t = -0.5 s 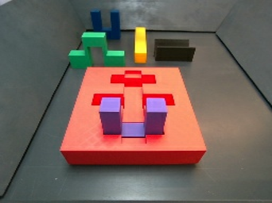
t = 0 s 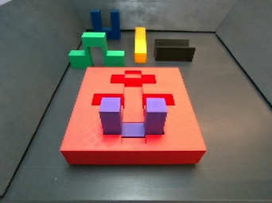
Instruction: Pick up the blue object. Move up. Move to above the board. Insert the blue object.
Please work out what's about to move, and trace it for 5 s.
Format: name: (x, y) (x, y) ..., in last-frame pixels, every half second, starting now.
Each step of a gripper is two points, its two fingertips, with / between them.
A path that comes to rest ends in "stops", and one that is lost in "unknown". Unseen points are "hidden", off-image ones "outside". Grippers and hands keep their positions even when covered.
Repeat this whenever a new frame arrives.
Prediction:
gripper: outside (134, 3)/(111, 2) (132, 7)/(109, 6) (129, 12)/(107, 10) (129, 18)/(107, 16) (127, 24)/(106, 22) (122, 24)/(113, 23) (122, 22)/(113, 21) (121, 22)/(112, 21) (122, 11)/(112, 10) outside

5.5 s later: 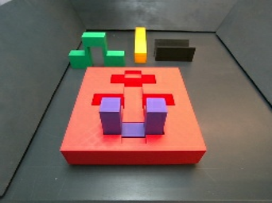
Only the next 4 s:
blue U-shaped block: hidden hidden hidden hidden hidden (131, 3) (143, 31) (138, 55) (136, 58)
gripper: outside outside outside outside outside outside (170, 32)/(150, 31) (163, 55)/(146, 55) (161, 59)/(144, 59)

